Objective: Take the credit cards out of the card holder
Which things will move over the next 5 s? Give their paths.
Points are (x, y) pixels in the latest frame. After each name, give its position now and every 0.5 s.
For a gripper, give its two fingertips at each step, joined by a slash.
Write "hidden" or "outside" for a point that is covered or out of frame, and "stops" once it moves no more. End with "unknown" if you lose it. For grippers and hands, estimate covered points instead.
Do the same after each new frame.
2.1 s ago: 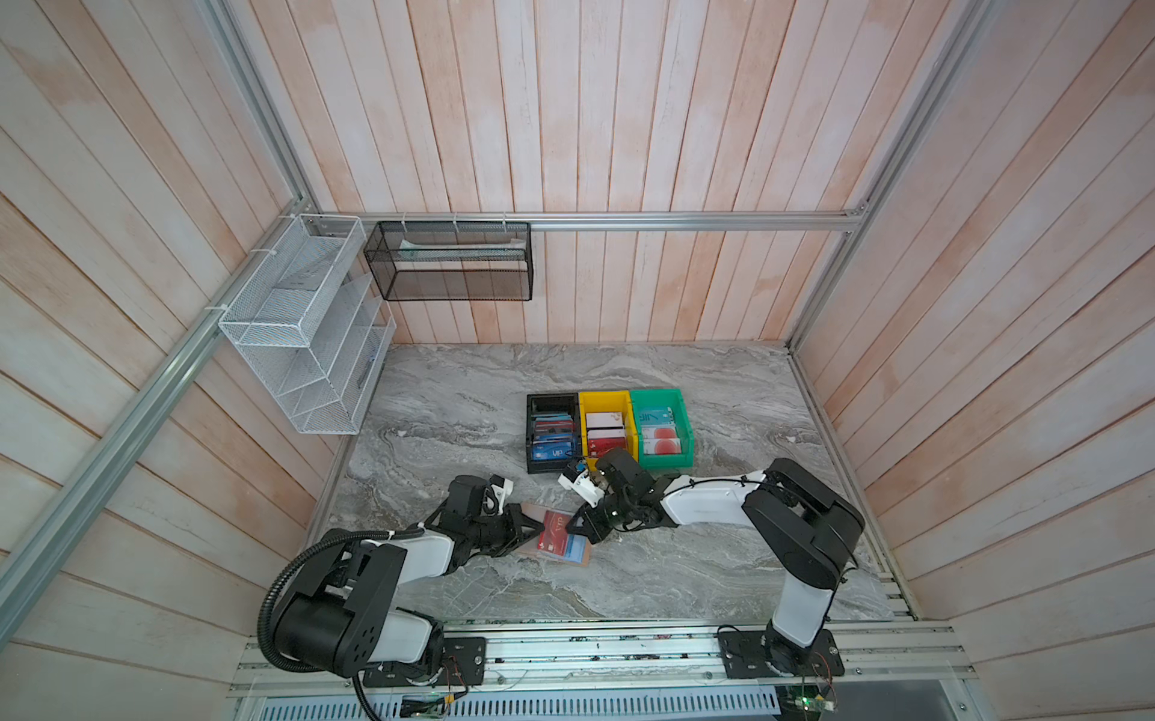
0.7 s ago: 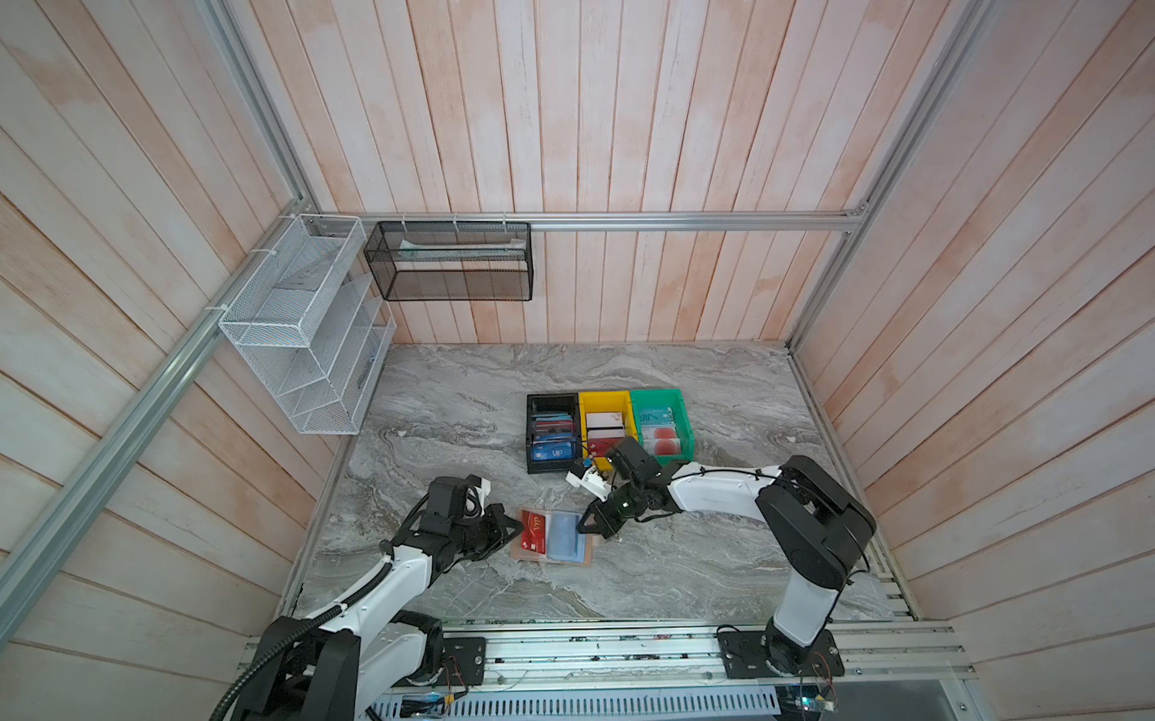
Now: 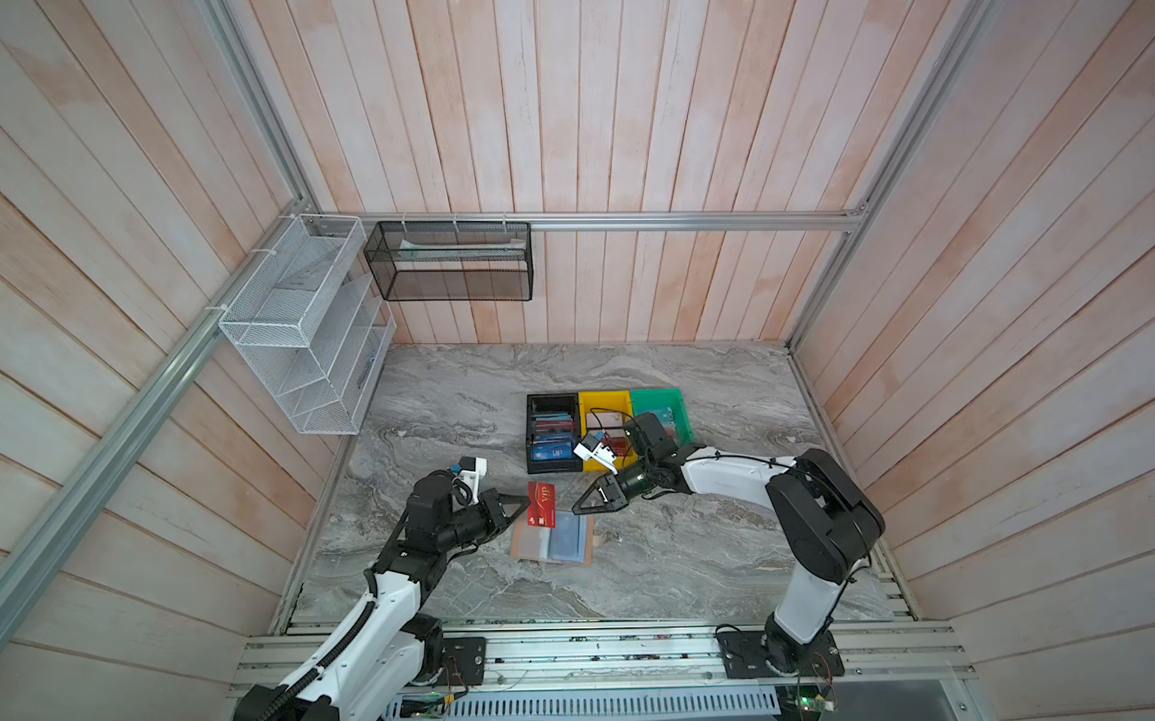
red credit card: (541, 505) (545, 501) (547, 501) (547, 499) (549, 499) (550, 499) (560, 477) (568, 459) (571, 452) (567, 456) (561, 452)
robot's left gripper: (529, 501)/(529, 501) (532, 499)/(532, 499) (534, 497)/(534, 497) (535, 496)/(535, 496) (537, 498)/(537, 498) (537, 498)/(537, 498) (530, 503)/(536, 498) (535, 497)/(540, 492) (548, 473)/(554, 469) (557, 469)/(559, 467) (557, 467)/(557, 467)
robot's right gripper: (573, 510)/(575, 509) (568, 509)/(568, 509) (560, 506)/(561, 506) (558, 507)/(559, 507) (557, 506)/(557, 506) (556, 503)/(556, 503) (568, 481)/(568, 481) (578, 460)/(578, 460) (576, 458)/(576, 458) (568, 464)/(568, 464) (572, 466)/(572, 467)

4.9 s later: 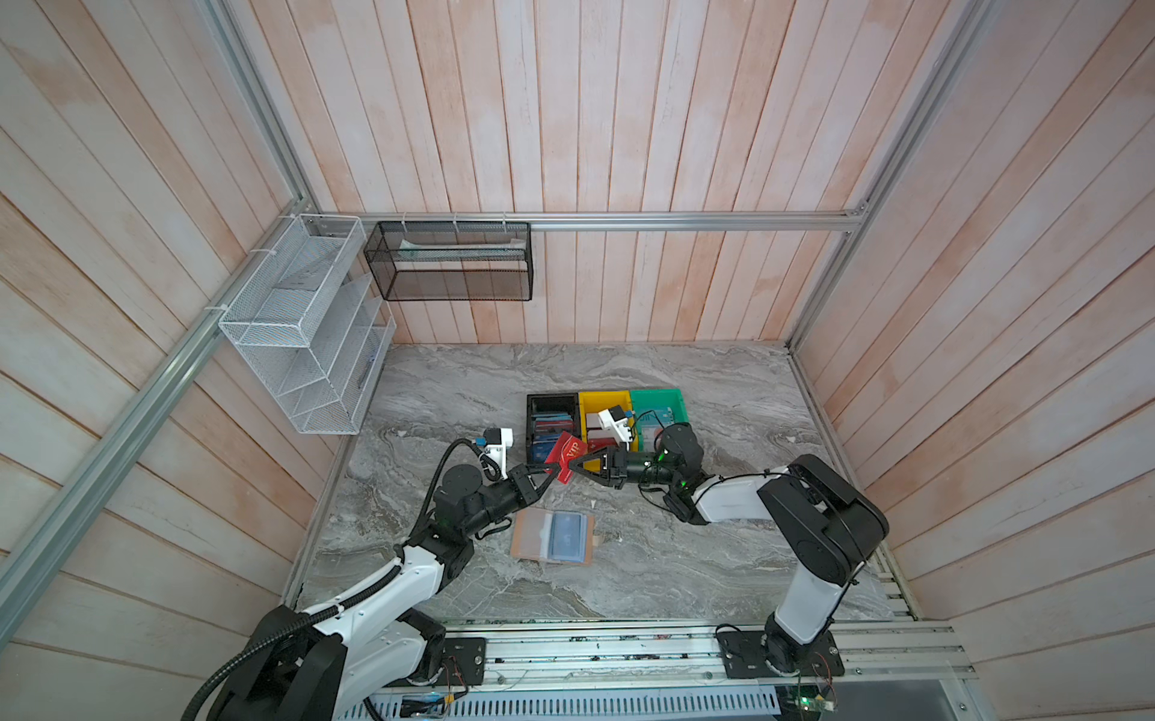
red credit card: (567, 456) (561, 454) (582, 475) (593, 488) (593, 491) (592, 492) (593, 492) (605, 469) (629, 417) (616, 429) (612, 438)
robot's left gripper: (558, 466)/(558, 466) (552, 457)/(552, 457) (567, 481)/(567, 481) (579, 491)/(579, 491) (579, 496)/(579, 496) (578, 496)/(578, 496) (576, 497)/(578, 496) (554, 479)/(560, 476) (547, 497)/(553, 493) (545, 509)/(551, 503) (544, 512)/(550, 506)
robot's right gripper: (569, 464)/(569, 464) (622, 442)/(623, 444) (624, 426)/(622, 425) (586, 459)/(584, 458) (594, 466)/(591, 463) (597, 480)/(594, 477) (593, 485)/(593, 484) (612, 452)/(612, 452) (634, 411)/(634, 411) (614, 426)/(615, 426) (612, 431)/(612, 430)

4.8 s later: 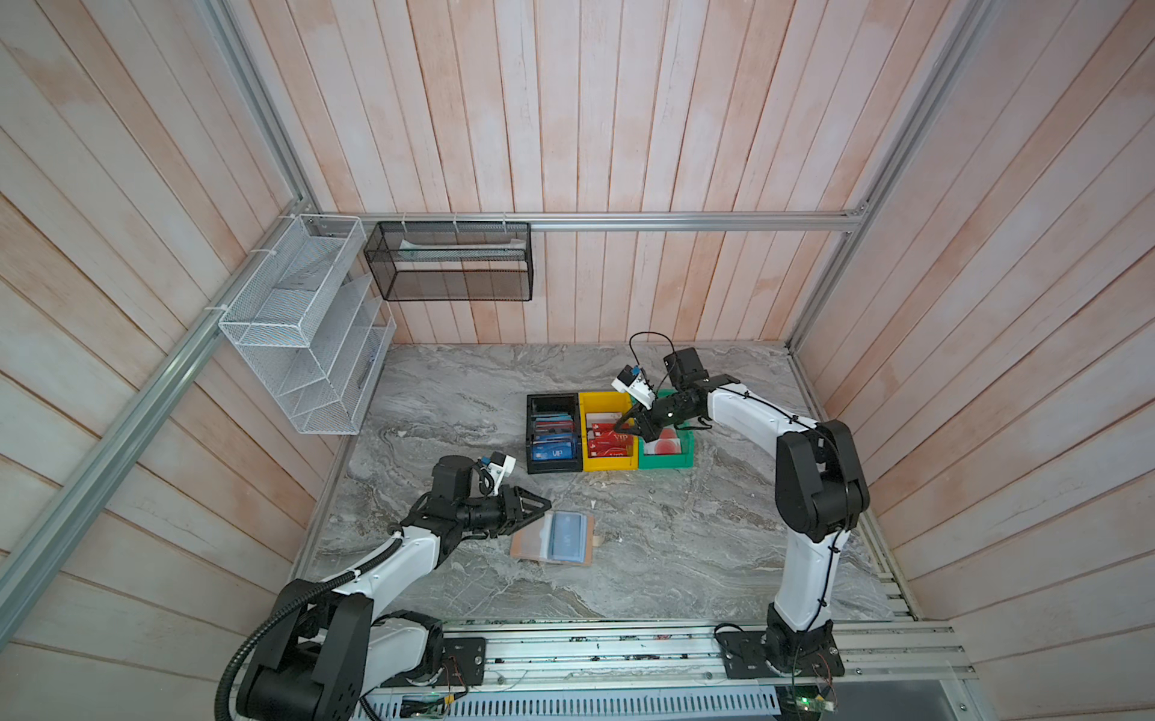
robot's left gripper: (544, 511)/(550, 505) (544, 513)/(551, 507) (545, 513)/(551, 507) (545, 513)/(551, 507) (545, 514)/(551, 508) (545, 514)/(551, 508) (544, 515)/(550, 509) (544, 516)/(550, 510) (539, 529)/(540, 529) (533, 535)/(533, 535) (533, 537)/(533, 537)
robot's right gripper: (614, 429)/(614, 428) (607, 439)/(607, 439) (606, 438)/(606, 438) (605, 440)/(605, 439) (600, 442)/(603, 438) (602, 441)/(605, 436) (618, 441)/(623, 435) (632, 442)/(637, 436) (585, 523)/(585, 522) (580, 532)/(580, 532) (579, 534)/(580, 534)

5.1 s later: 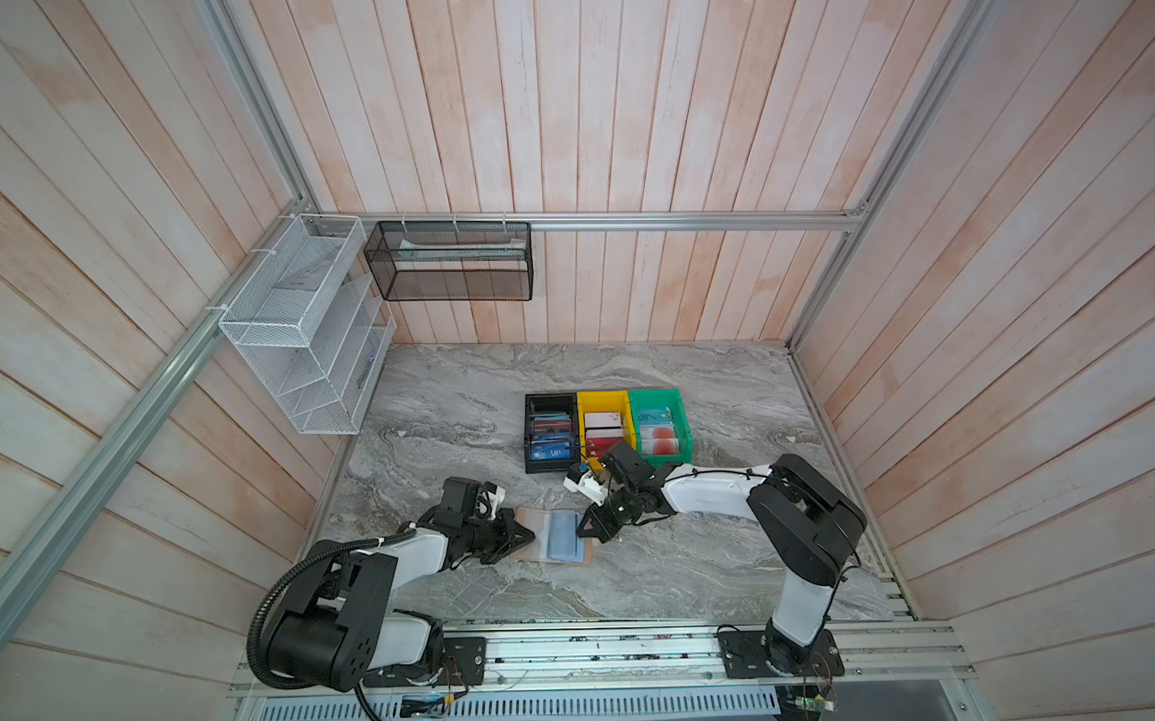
robot's left gripper: (534, 537)/(534, 537) (534, 537)/(534, 537) (532, 537)/(532, 537) (533, 510)/(535, 509) (534, 526)/(536, 525) (544, 534)/(545, 533) stops
robot's right gripper: (578, 534)/(578, 533) (574, 529)/(575, 529) (565, 530)/(565, 530) (537, 521)/(538, 520) (538, 527)/(539, 527) (565, 528)/(565, 528) (578, 531)/(578, 531) stops

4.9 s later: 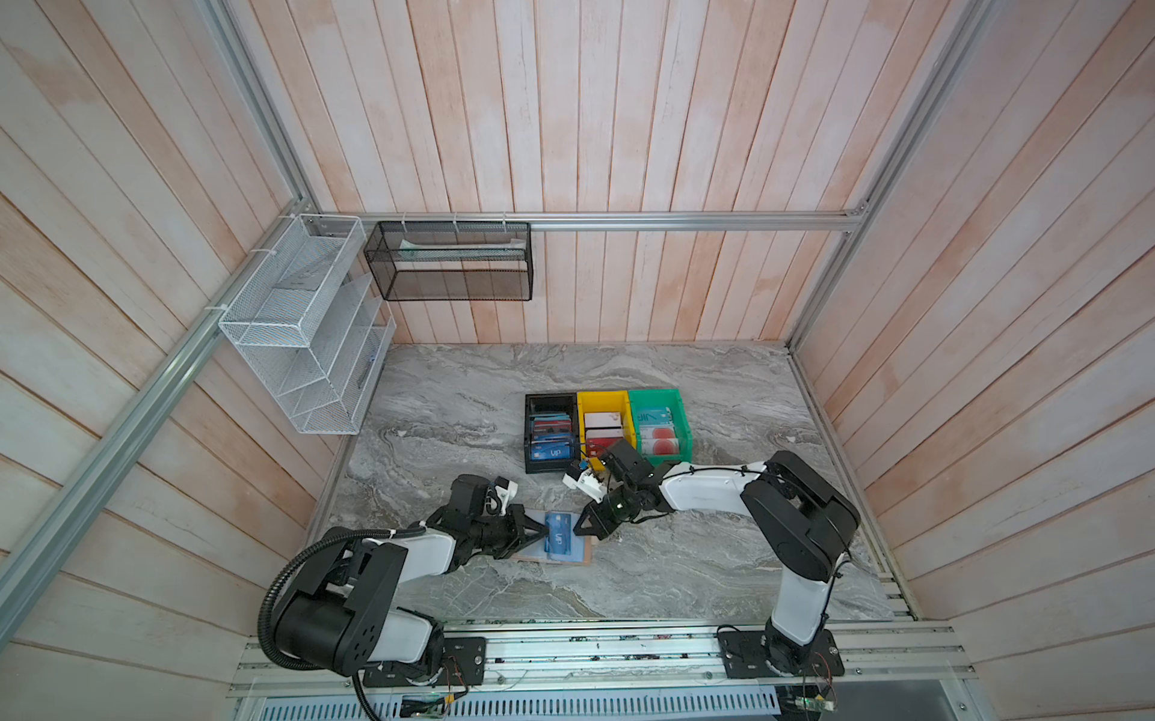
blue credit card: (558, 534) (543, 534) (536, 521) (539, 506) (542, 499) (543, 497) (545, 497) (545, 497) (545, 499) (547, 478) (545, 433)
robot's left gripper: (547, 531)/(547, 531) (534, 532)/(534, 532) (527, 519)/(527, 519) (529, 510)/(529, 510) (531, 499)/(531, 499) (532, 498)/(532, 498) (533, 497)/(533, 497) (534, 498)/(534, 498) (530, 500)/(534, 497) stops
robot's right gripper: (575, 532)/(576, 532) (575, 532)/(576, 532) (575, 533)/(576, 532) (572, 511)/(573, 510) (566, 506)/(566, 505) (560, 500)/(560, 499) (557, 496)/(557, 496) (554, 493)/(554, 493) (554, 494)/(554, 494) (556, 473)/(556, 473) (552, 429)/(552, 428)

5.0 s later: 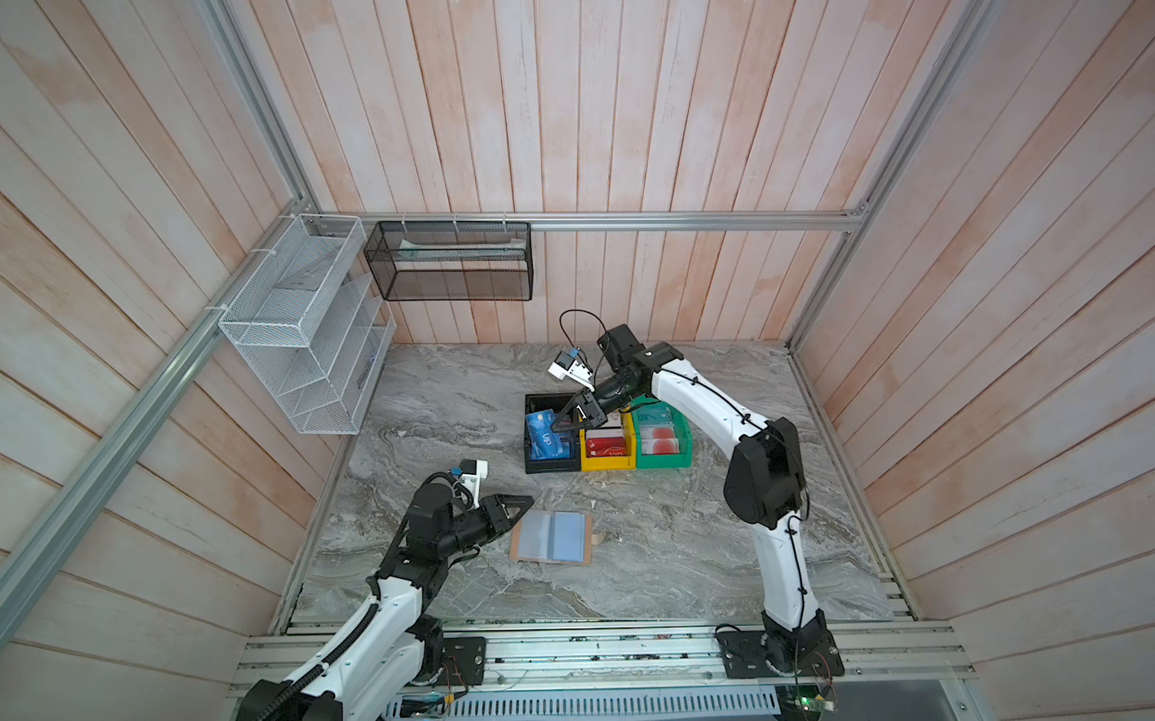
blue credit card: (545, 433) (559, 411) (550, 442) (550, 443) stops
robot's right gripper: (552, 429)/(552, 428) (564, 409)/(564, 409) (552, 441)/(553, 440) (565, 445)/(565, 444) (559, 448)/(559, 447) (556, 450)/(556, 450) (554, 454)/(554, 454) (556, 457)/(556, 453) (555, 456)/(555, 447) (560, 448)/(561, 431) (556, 420)/(560, 401)

